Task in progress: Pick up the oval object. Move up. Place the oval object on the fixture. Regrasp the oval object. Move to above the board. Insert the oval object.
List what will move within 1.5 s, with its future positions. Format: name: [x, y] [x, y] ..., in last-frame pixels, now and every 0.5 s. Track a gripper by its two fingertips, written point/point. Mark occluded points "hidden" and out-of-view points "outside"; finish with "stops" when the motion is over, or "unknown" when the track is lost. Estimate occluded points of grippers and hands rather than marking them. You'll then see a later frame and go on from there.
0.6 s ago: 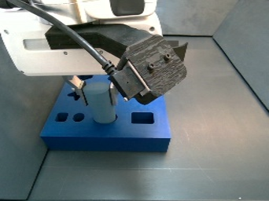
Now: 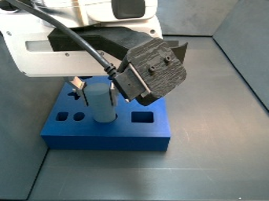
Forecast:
gray-blue oval peg: [101, 103] [108, 107] [120, 110] [120, 110]
blue board with shaped holes: [110, 106] [114, 110] [123, 108] [124, 104]
gripper: [112, 103]/[92, 104] [121, 107]/[101, 108] [131, 111]/[112, 109] [130, 111]/[112, 109]

